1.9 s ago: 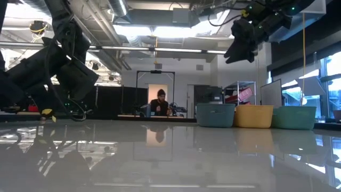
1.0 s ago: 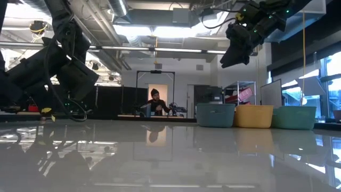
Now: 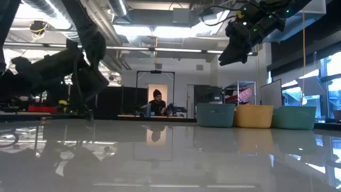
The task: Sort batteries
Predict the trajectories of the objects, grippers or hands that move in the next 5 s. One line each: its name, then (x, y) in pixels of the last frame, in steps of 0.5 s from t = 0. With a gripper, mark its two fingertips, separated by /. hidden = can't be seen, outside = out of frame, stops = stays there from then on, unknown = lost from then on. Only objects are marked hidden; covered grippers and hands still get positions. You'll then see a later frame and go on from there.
small dark battery: hidden hidden hidden hidden hidden hidden hidden hidden (160, 50) (177, 30) (186, 35)
robot's left gripper: outside outside outside outside outside outside outside (80, 109)/(80, 109) (164, 45)/(164, 44) (175, 22)/(175, 21) (184, 35)/(184, 34)
robot's right gripper: (219, 60)/(220, 65) (222, 63)/(223, 67) (222, 63)/(223, 68) (225, 65)/(225, 69) (225, 65)/(226, 70) (225, 65)/(226, 69) (225, 65)/(225, 69) (221, 62)/(222, 67) (211, 31)/(207, 39) (191, 19)/(191, 22) (187, 31)/(188, 35)

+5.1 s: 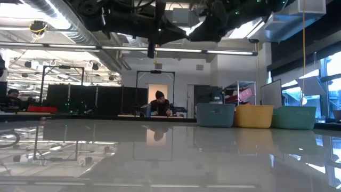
small dark battery: (187, 37) (188, 41) (190, 44) (190, 47) (191, 46) (191, 45) (190, 46) (191, 47) (209, 66) (231, 90) hidden
robot's left gripper: (185, 35)/(185, 35) (185, 38)/(185, 37) (186, 41)/(186, 40) (187, 47)/(188, 46) (187, 46)/(187, 46) (188, 42)/(188, 41) (188, 44)/(188, 44) (188, 46)/(188, 46) (181, 56)/(185, 48) (163, 68)/(169, 61) (162, 70)/(167, 64)
robot's right gripper: (189, 36)/(190, 39) (189, 38)/(189, 44) (187, 42)/(187, 48) (188, 45)/(188, 47) (195, 47)/(196, 50) (192, 41)/(189, 52) (188, 44)/(187, 52) (188, 47)/(187, 49) (190, 54)/(190, 55) (235, 90)/(235, 90) (241, 105)/(242, 105)

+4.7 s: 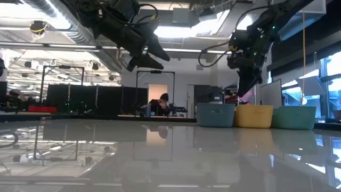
robot's left gripper: (163, 68)/(169, 61) (159, 74)/(164, 68) (158, 74)/(164, 68) (158, 75)/(164, 68) (135, 83)/(141, 80) (108, 90)/(110, 90) (80, 103)/(78, 105) (78, 106)/(75, 106) (58, 110)/(48, 111) (59, 114)/(45, 116) (59, 115)/(44, 117)
robot's right gripper: (239, 95)/(240, 95) (242, 108)/(243, 108) (245, 116)/(246, 116) (244, 116)/(247, 116) (230, 84)/(232, 85) (229, 71)/(231, 74) (230, 76)/(231, 78) stops

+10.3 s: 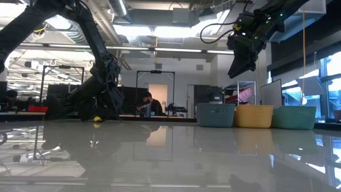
robot's left gripper: (58, 115)/(45, 116) (58, 115)/(44, 116) (58, 115)/(44, 116) (57, 115)/(44, 116) (57, 115)/(44, 116) (57, 115)/(44, 116) (54, 113)/(40, 113) (75, 103)/(68, 105) (76, 99)/(90, 99) (83, 94)/(100, 97) (87, 83)/(105, 83)

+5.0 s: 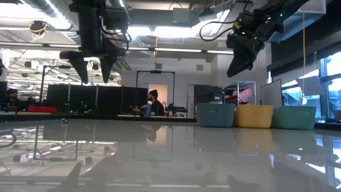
robot's left gripper: (87, 83)/(105, 83) (92, 83)/(108, 83) (97, 83)/(115, 81) (97, 84)/(118, 81) (102, 97)/(122, 95) (79, 98)/(101, 100) (58, 118)/(84, 118) (52, 122)/(78, 122) (59, 120)/(78, 120) (55, 121)/(71, 121) (59, 121)/(68, 121)
robot's right gripper: (227, 74)/(228, 77) (228, 74)/(229, 77) (229, 75)/(230, 77) (230, 75)/(231, 78) (232, 76)/(233, 79) (230, 80)/(231, 83) stops

